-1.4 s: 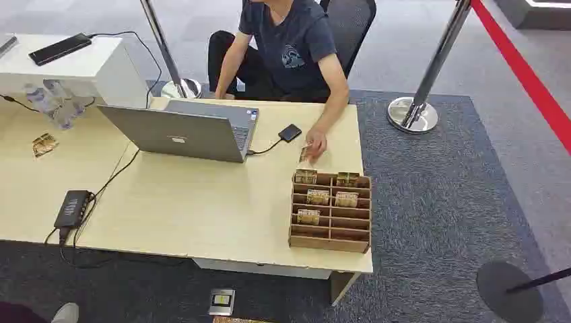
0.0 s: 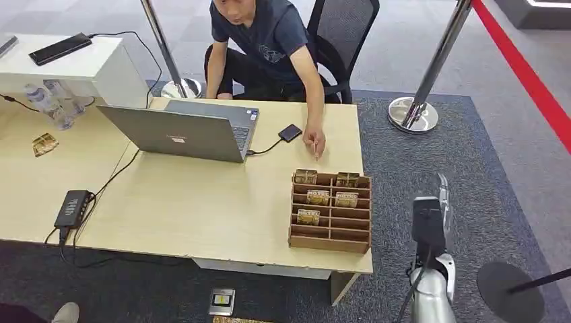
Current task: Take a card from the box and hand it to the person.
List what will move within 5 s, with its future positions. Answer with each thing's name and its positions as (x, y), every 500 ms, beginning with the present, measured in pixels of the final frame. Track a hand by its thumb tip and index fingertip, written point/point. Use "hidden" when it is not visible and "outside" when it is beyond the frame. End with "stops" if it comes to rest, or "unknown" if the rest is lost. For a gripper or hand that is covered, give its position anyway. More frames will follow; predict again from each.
gold patterned card: (346, 200) (346, 200) (346, 200) (346, 200) (346, 200) (346, 200) (346, 200) (349, 197) (351, 188) (330, 161) (309, 149)
pale gold card: (316, 151) (308, 151) (300, 152) (294, 158) (294, 158) (294, 158) (294, 158) (293, 157) (288, 155) stops
hand (human) on the left: (311, 148)/(317, 155) (305, 147)/(309, 157) (298, 146)/(301, 159) (294, 153)/(297, 162) (294, 153)/(297, 162) (294, 153)/(297, 162) (294, 153)/(297, 162) (294, 152)/(296, 162) (291, 147)/(294, 164) (293, 149)/(296, 165) (290, 140)/(298, 148)
right hand (five-fingered robot): (426, 202)/(440, 174) (388, 200)/(405, 162) (349, 198)/(371, 150) (347, 190)/(350, 176) (342, 195)/(344, 175) (342, 197)/(349, 177) (343, 199)/(348, 183) (346, 198)/(347, 188) (347, 190)/(348, 181) (327, 164)/(329, 152) (308, 150)/(309, 138)

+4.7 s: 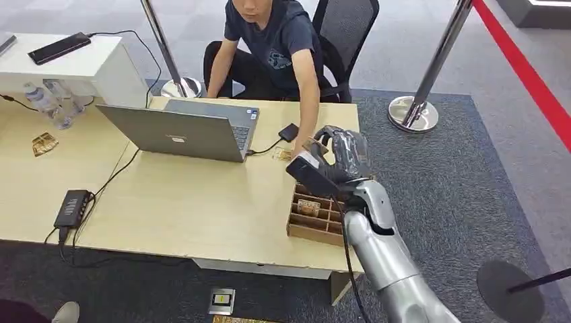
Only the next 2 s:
gold patterned card: (316, 147) (304, 150) (307, 149) (305, 151) (295, 157)
hand (human) on the left: (295, 152)/(297, 164) (286, 132)/(299, 137) (291, 142)/(302, 146) (293, 148)/(302, 154) (291, 150)/(297, 161)
right hand (five-fingered robot): (314, 150)/(316, 137) (303, 151)/(305, 138) (304, 152)/(306, 139) (314, 157)/(328, 135) (337, 170)/(383, 122)

